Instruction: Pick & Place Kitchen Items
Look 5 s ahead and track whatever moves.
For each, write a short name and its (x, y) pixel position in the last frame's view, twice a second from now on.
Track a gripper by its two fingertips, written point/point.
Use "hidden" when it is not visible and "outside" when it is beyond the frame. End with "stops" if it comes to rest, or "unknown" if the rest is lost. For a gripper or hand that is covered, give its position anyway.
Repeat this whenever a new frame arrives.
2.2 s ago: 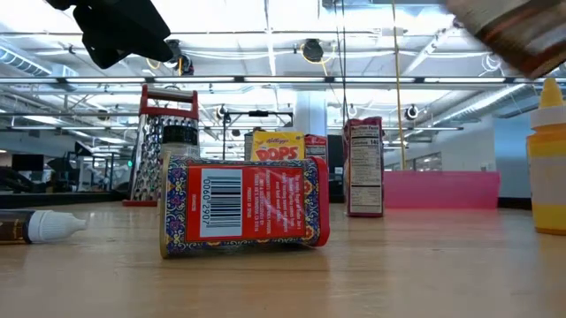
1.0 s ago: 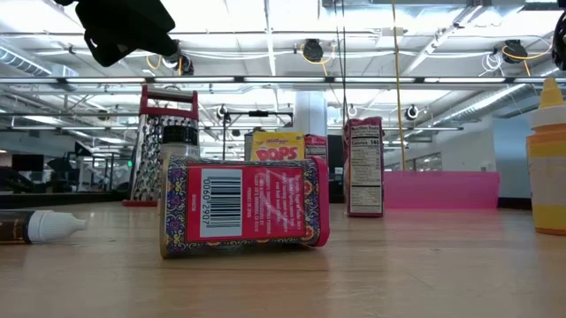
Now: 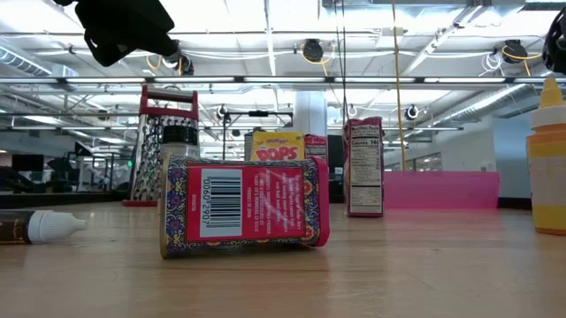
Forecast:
yellow squeeze bottle: (555, 165) (555, 165) (555, 165) (555, 165) (555, 165) (555, 165) (555, 165) (553, 165) (549, 164) (546, 161) (499, 102)
robot's left gripper: (176, 48)/(173, 26) (176, 48)/(173, 26) (177, 48)/(173, 26) (177, 48)/(173, 26) (177, 48)/(173, 26) (177, 48)/(173, 26) (177, 49)/(173, 27) (177, 49)/(173, 27) (177, 49)/(172, 27) (178, 49)/(174, 28) (191, 39)/(189, 18)
robot's right gripper: outside outside outside outside outside outside outside/(540, 90) outside/(526, 127) outside/(525, 137) (555, 128)/(528, 137) (501, 51)/(479, 66)

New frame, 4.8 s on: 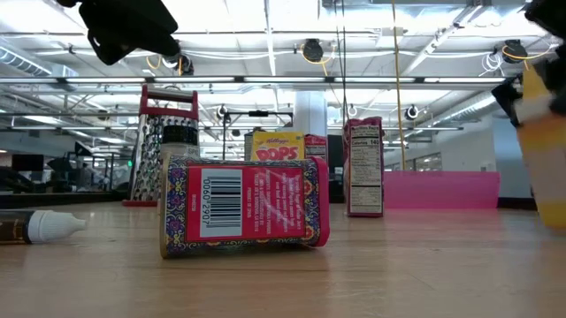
yellow squeeze bottle: (548, 155) (425, 22) (382, 2) (369, 3) (358, 5) (356, 5) (357, 6) (300, 3) (237, 0) hidden hidden
robot's left gripper: (181, 48)/(178, 28) outside outside (327, 13)/outside (359, 9)/outside (361, 6)/outside outside outside outside outside outside
robot's right gripper: (551, 104)/(523, 116) outside outside outside outside outside outside outside outside stops

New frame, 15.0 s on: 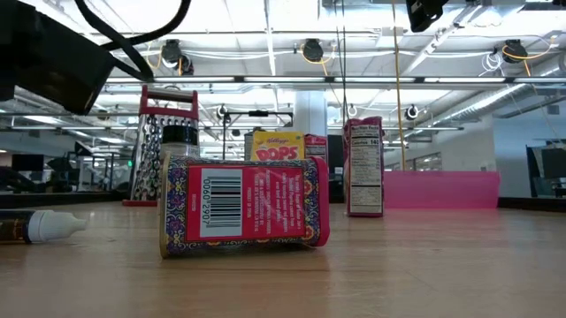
robot's left gripper: outside outside outside outside outside (68, 139)/(65, 121) (59, 182)/(52, 170) (16, 243)/outside (12, 246)/(7, 246) outside outside

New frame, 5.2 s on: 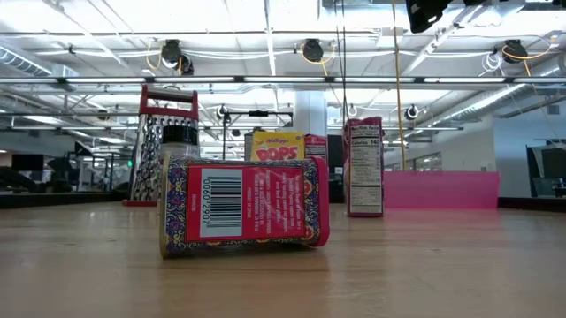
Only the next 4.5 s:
purple Raisin Bran cereal box: (363, 167) (363, 167) (363, 167) (363, 167) (363, 167) (358, 167) (353, 166) (350, 167) stops
robot's left gripper: outside outside outside (14, 116)/(10, 97) (210, 93)/(222, 83) (274, 108)/(289, 103) (312, 127)/(329, 121) (335, 120)/(352, 110) (341, 121)/(358, 110) (342, 112)/(358, 101)
robot's right gripper: outside outside outside (391, 70)/(387, 77) (389, 122)/(386, 126) (382, 135)/(383, 135) (366, 144)/(369, 144) (361, 141)/(365, 141) (360, 139)/(363, 139) (365, 136)/(365, 136)

